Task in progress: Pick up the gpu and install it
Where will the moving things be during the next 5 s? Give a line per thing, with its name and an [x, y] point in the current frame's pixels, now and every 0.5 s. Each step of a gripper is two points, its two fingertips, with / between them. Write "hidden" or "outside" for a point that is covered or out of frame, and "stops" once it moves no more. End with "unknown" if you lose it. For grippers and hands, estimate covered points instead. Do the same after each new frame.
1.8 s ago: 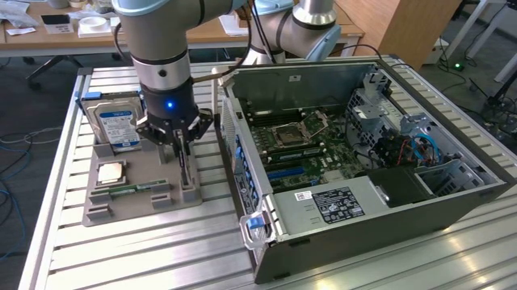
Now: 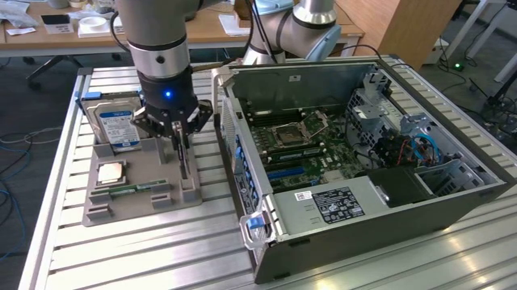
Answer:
graphics card: [182, 151] [181, 148] [181, 146] [181, 144] [180, 142] [180, 139] [180, 136] [179, 132] [179, 127] [178, 122] [177, 117]
gripper: [185, 146]/[176, 148] [185, 144]/[176, 145] [184, 141]/[176, 143] [184, 140]/[175, 141] [184, 137]/[175, 139] [183, 135]/[175, 136] [183, 131]/[174, 132] [183, 127]/[173, 128] [182, 123]/[173, 124] [181, 118]/[172, 119] [181, 113]/[171, 114]

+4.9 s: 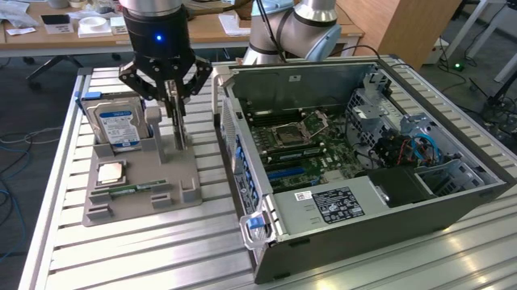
graphics card: [177, 118] [176, 114] [176, 110] [175, 107] [175, 107] [175, 105] [175, 100] [174, 95] [173, 91] [173, 89] [173, 87]
gripper: [181, 114]/[171, 115] [180, 109]/[170, 110] [180, 105]/[170, 106] [179, 102]/[169, 103] [179, 102]/[169, 103] [179, 100]/[169, 102] [179, 95]/[168, 96] [178, 90]/[167, 91] [178, 86]/[167, 87] stops

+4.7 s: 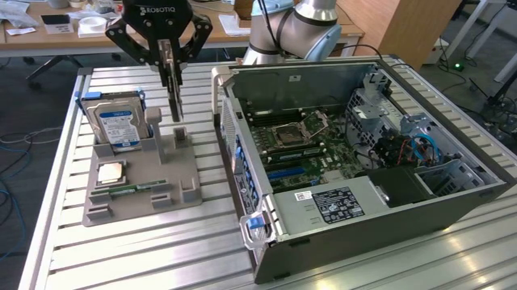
graphics card: [173, 88] [173, 86] [172, 85] [172, 83] [172, 81] [174, 81] [180, 81] [187, 80] [196, 79] [205, 78] [214, 78]
gripper: [177, 83]/[166, 84] [177, 82]/[166, 83] [177, 82]/[166, 83] [176, 77]/[165, 78] [176, 76]/[165, 77] [178, 76]/[167, 77] [182, 76]/[171, 77] [189, 75]/[178, 76] [197, 75]/[187, 76] [206, 74]/[196, 75] [216, 73]/[206, 74]

